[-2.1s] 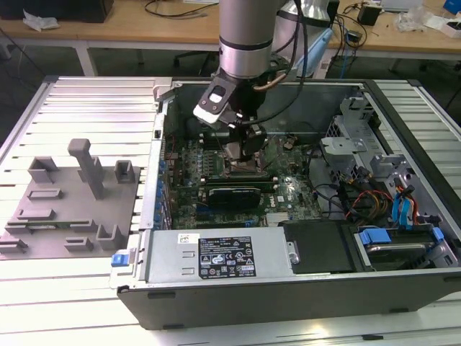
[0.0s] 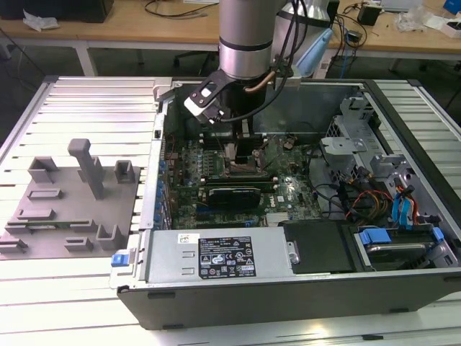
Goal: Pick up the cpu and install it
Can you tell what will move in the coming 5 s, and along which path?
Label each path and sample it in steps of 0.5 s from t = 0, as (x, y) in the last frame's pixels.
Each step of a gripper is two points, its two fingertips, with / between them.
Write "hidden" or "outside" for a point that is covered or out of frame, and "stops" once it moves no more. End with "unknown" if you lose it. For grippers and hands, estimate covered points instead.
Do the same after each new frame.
square silver CPU: (238, 151) (238, 151) (239, 152) (240, 152) (241, 153) (243, 153) (244, 154) stops

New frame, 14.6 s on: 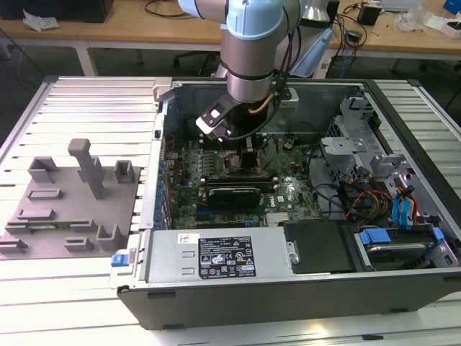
gripper: (244, 173)/(242, 156) (244, 173)/(242, 156) (245, 172)/(242, 155) (245, 172)/(243, 155) (245, 172)/(243, 155) (244, 172)/(242, 155) (244, 172)/(242, 155) (244, 170)/(242, 153) (245, 165)/(243, 147) stops

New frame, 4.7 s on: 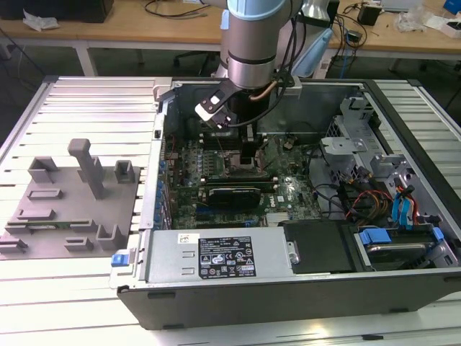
gripper: (245, 164)/(243, 148) (244, 160)/(243, 154) (244, 157)/(244, 157) (244, 157)/(244, 157) (244, 160)/(244, 160) (243, 162)/(243, 162) stops

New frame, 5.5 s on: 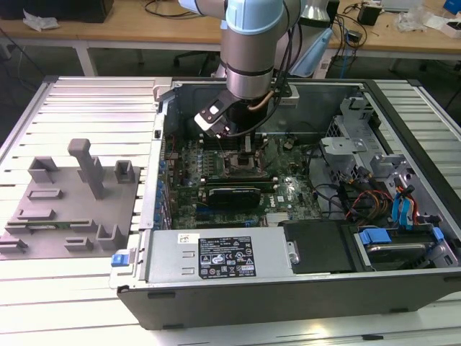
gripper: (243, 164)/(243, 163) (243, 161)/(243, 161) (244, 157)/(244, 157) (244, 149)/(244, 149) (244, 149)/(244, 149) (244, 149)/(244, 149) (245, 148)/(245, 148) (245, 145)/(245, 145) (245, 142)/(245, 142) stops

